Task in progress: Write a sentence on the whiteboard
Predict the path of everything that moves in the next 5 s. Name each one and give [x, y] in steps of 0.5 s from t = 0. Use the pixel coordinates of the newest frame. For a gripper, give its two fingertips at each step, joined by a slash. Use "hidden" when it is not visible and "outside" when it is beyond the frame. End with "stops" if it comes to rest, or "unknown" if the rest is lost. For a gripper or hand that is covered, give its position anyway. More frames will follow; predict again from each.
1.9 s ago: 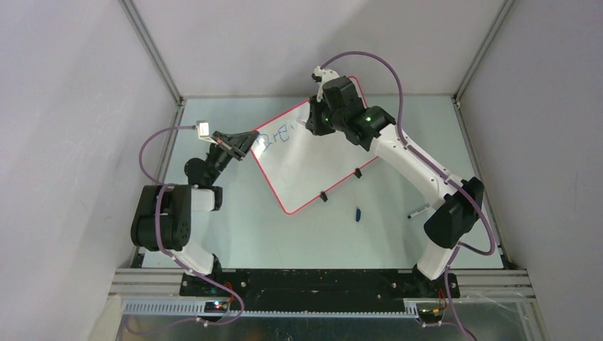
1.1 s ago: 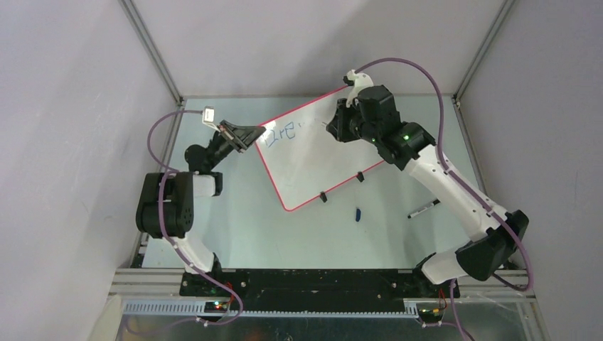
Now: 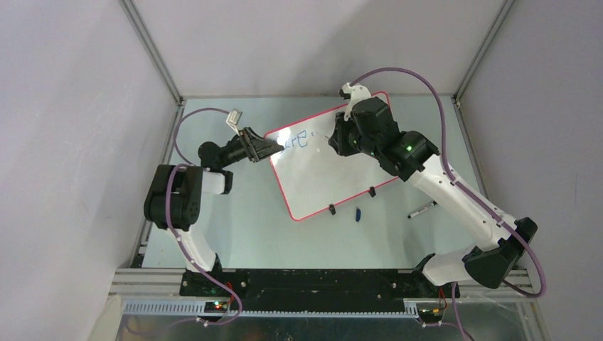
uncapped blue marker: [333, 140] [339, 141] [345, 139] [351, 141] [344, 142] [339, 146] [340, 144] [336, 145] [332, 146] stops
robot's left gripper: [283, 145]/[283, 146] [256, 141]/[260, 143] [223, 130]/[232, 126] [194, 140]/[210, 127] [228, 147]/[244, 142] [240, 150]/[256, 148] [247, 151]/[262, 151] [264, 146]/[273, 149] [270, 146]/[273, 148] [275, 145]/[275, 145] [275, 145]/[275, 145]
robot's right gripper: [331, 141]/[333, 140] [337, 141]/[339, 140] [342, 137]/[345, 136] [349, 141]/[351, 141] [342, 141]/[344, 141] [338, 146]/[341, 145] [339, 143]/[341, 142] [335, 143]/[338, 143] [330, 146]/[332, 145] stops

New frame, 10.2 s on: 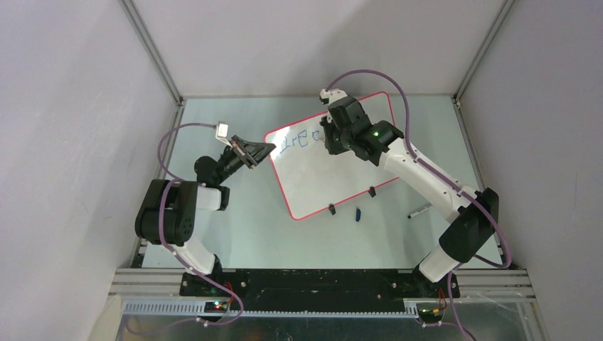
uncapped blue marker: [329, 142] [330, 137] [329, 136] [333, 141] [336, 139] [339, 136] stops
robot's right gripper: [328, 144]/[330, 143] [329, 137]/[331, 137] [328, 136]/[331, 136] [332, 142]/[334, 141] [335, 137]/[337, 136] [340, 134]/[343, 134] stops

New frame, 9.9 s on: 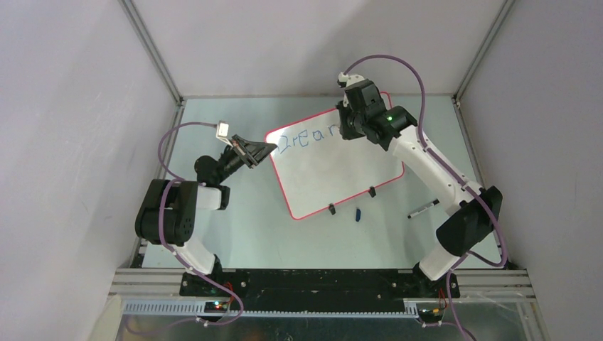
uncapped blue marker: [343, 129] [346, 135] [345, 131] [345, 128] [348, 129] [352, 127] [356, 126] [357, 126] [354, 126] stops
robot's right gripper: [343, 130]/[345, 130] [345, 137]/[347, 136] [343, 131]/[346, 131] [346, 129]/[348, 129] [348, 132]/[350, 132] [349, 137]/[352, 136] [357, 128]/[359, 127] [354, 126]/[357, 126] stops

